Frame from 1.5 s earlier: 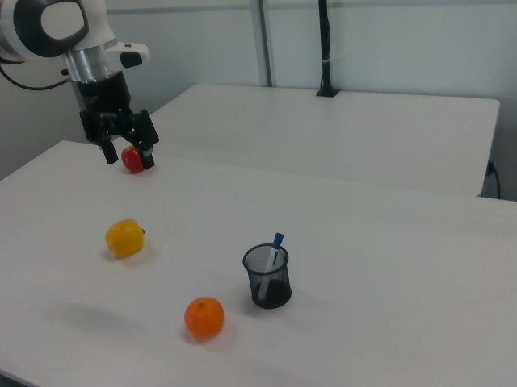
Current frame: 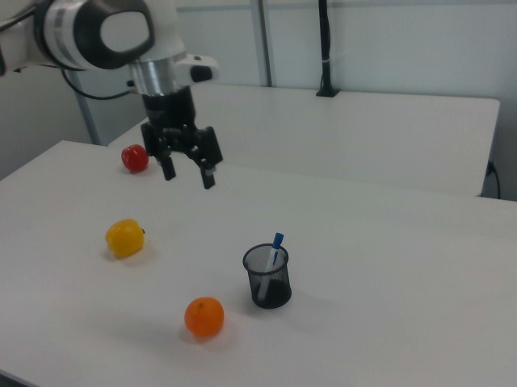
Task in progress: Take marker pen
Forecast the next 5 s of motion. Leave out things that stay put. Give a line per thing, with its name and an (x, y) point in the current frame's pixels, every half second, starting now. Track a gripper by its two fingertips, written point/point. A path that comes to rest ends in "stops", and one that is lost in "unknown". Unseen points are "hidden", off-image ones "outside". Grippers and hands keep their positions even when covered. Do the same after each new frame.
blue and white marker pen: (270, 267) (270, 267) (270, 267) (270, 267) (270, 267) (271, 255) (272, 231) (274, 207) (209, 208) (162, 218) (148, 241)
gripper: (209, 186)/(173, 179) (269, 210)/(234, 200) (293, 237)/(258, 227) (296, 246)/(269, 238) (288, 247)/(275, 243) (284, 245)/(278, 243) (286, 229)/(280, 228) (282, 179)/(275, 178) (224, 176)/(218, 174) (161, 192)/(156, 191) (157, 219)/(152, 217)

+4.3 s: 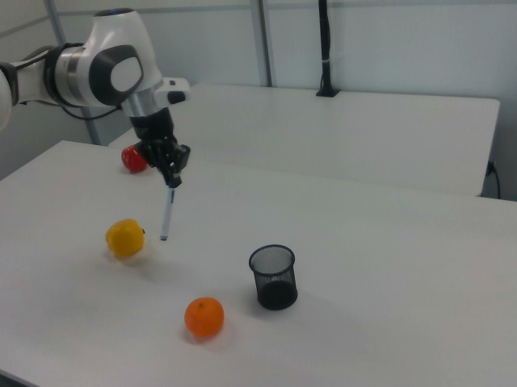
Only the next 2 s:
blue and white marker pen: (168, 209) (153, 232) (152, 249) (162, 261) (161, 261)
gripper: (178, 185)/(173, 184) (156, 209)/(150, 208) (158, 223)/(153, 222) (166, 221)/(144, 216) (171, 208)/(141, 202)

